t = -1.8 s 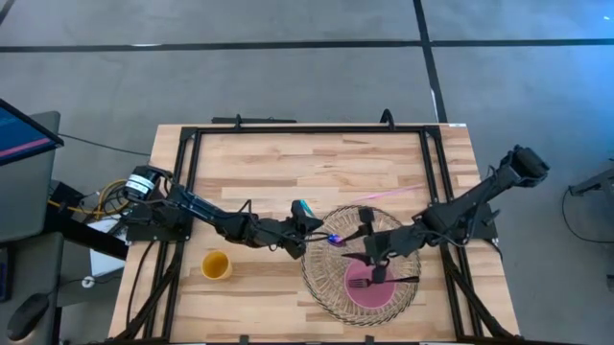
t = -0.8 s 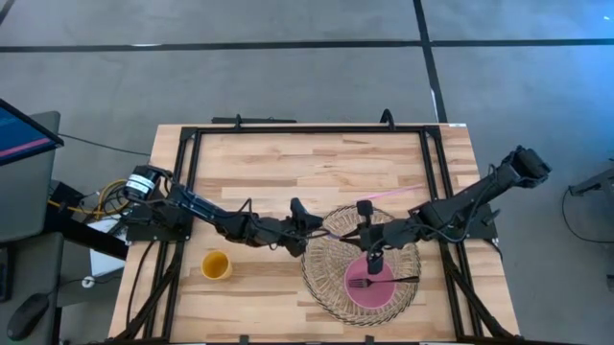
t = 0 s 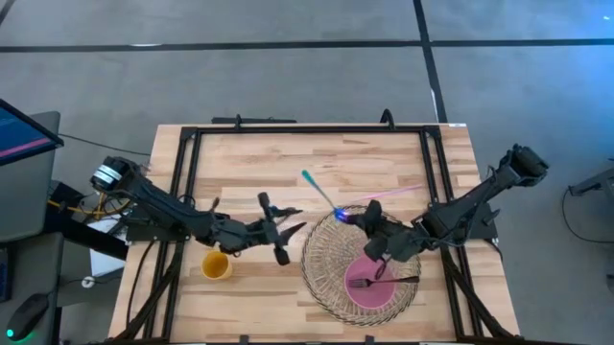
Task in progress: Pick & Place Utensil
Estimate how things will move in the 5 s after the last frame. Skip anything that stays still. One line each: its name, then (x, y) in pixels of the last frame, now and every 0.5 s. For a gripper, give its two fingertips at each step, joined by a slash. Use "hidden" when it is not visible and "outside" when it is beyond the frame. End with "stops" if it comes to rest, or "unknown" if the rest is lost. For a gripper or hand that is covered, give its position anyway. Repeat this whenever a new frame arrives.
iridescent spoon: (325, 196) (321, 199) (321, 200) (320, 201) (319, 201) (318, 201) (318, 201) (319, 208) (327, 229) (341, 253) (345, 259)
robot's left gripper: (304, 211)/(307, 222) (295, 189)/(298, 196) (300, 187)/(303, 193) (302, 184)/(303, 188) (303, 181)/(304, 184) (303, 175)/(304, 178) (304, 178)/(304, 178) (305, 182)/(305, 183) (315, 215)/(315, 215) (338, 237)/(338, 237) (341, 239)/(341, 240)
robot's right gripper: (348, 220)/(348, 220) (346, 217)/(346, 217) (342, 220)/(342, 220) (341, 225)/(341, 225) (340, 222)/(340, 222) (339, 220)/(339, 220) (340, 222)/(338, 221) (348, 232)/(348, 229) (363, 234)/(363, 231) stops

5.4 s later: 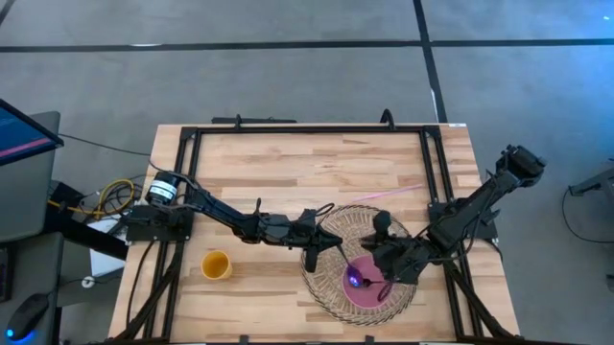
iridescent spoon: (348, 264) (351, 267) (354, 271) stops
robot's left gripper: (342, 241)/(342, 242) (343, 238)/(343, 241) (343, 237)/(343, 239) (335, 241)/(335, 243) (298, 230)/(298, 233) (286, 241)/(285, 249) (254, 246)/(255, 253) (233, 273)/(235, 279) (224, 264)/(227, 270) (221, 263)/(224, 269) (222, 268)/(225, 274)
robot's right gripper: (360, 243)/(359, 239) (366, 264)/(366, 264) (367, 265)/(367, 265) (353, 257)/(353, 257) (335, 245)/(335, 243) (334, 244)/(334, 238) stops

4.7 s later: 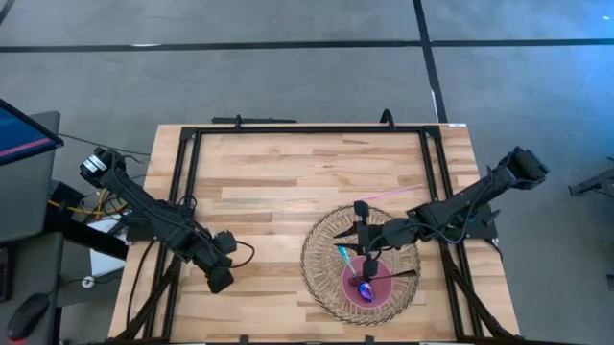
yellow cup: hidden (218, 265) (218, 266) hidden (300, 262) (315, 246) (326, 233) (327, 228) (329, 224) (333, 223) (334, 222)
robot's left gripper: (220, 265)/(223, 271) (224, 268)/(227, 274) (227, 269)/(230, 274) (225, 281)/(225, 281) (277, 270)/(277, 270) (303, 243)/(303, 243) (316, 232)/(316, 232) (314, 229)/(313, 230) (323, 230)/(320, 233) (333, 239)/(326, 246) (320, 233)/(316, 242)
robot's right gripper: (334, 244)/(334, 238) (334, 244)/(334, 238) (335, 244)/(335, 239) (335, 244)/(335, 239) (336, 246)/(336, 240) (363, 239)/(363, 234) (364, 242)/(364, 237) (363, 243)/(362, 238) (363, 243)/(362, 238) (362, 242)/(362, 237) (370, 219)/(371, 214)

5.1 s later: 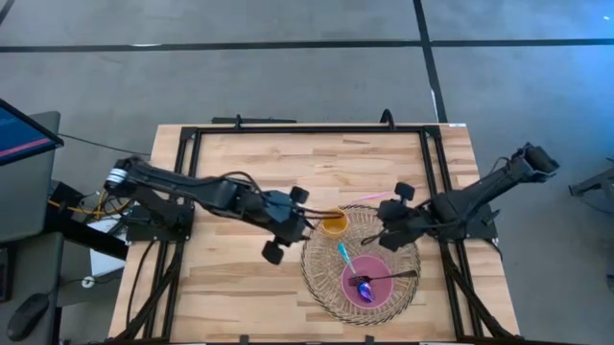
pink straw: (388, 194) (388, 194) (388, 194) (388, 193) (388, 193) (388, 193) (397, 188) (371, 192) (332, 211) (326, 213) (327, 219)
robot's left gripper: (315, 229)/(311, 237) (302, 226)/(299, 234) (299, 228)/(296, 235) (299, 228)/(295, 235) (298, 228)/(295, 235) (298, 228)/(295, 236) (298, 228)/(294, 236) (285, 215)/(283, 223) (270, 216)/(268, 224) stops
robot's right gripper: (375, 215)/(376, 210) (380, 208)/(381, 204) (375, 201)/(376, 198) (373, 203)/(374, 197) (370, 202)/(372, 193) (371, 199)/(371, 198) (372, 189)/(372, 189) (357, 184)/(357, 184) (330, 205)/(330, 205) (323, 210)/(323, 210) (323, 220)/(323, 216)

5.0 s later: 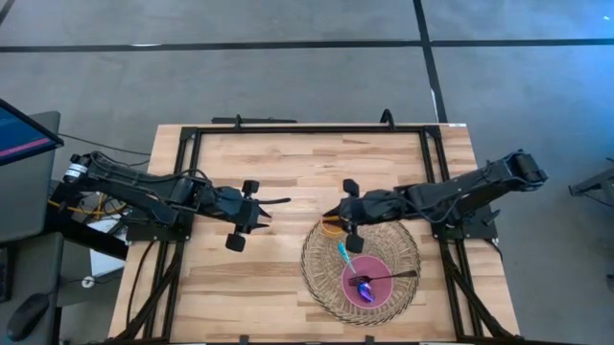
pink straw: (327, 219) (328, 223) (329, 227) (331, 233) (333, 238) stops
robot's left gripper: (271, 217)/(269, 224) (272, 217)/(270, 224) (272, 223)/(269, 230) (272, 226)/(269, 233) (267, 199)/(266, 207) (237, 190)/(237, 197) (234, 190)/(234, 197) (240, 192)/(240, 199) stops
robot's right gripper: (323, 220)/(323, 216) (323, 220)/(324, 208) (330, 216)/(330, 200) (339, 207)/(339, 191) (369, 196)/(368, 180) (384, 193)/(384, 178) (394, 193)/(394, 179) (388, 194)/(388, 182) (385, 198)/(386, 186) (384, 201)/(385, 189) (384, 203)/(385, 191)

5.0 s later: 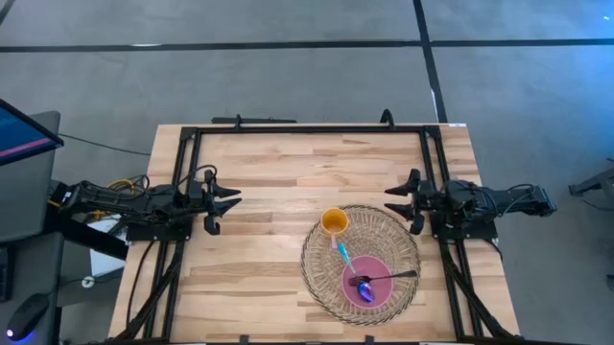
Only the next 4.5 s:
robot's left gripper: (241, 193)/(242, 199) (241, 193)/(242, 199) (243, 194)/(244, 201) (247, 198)/(248, 205) (250, 202)/(251, 208) stops

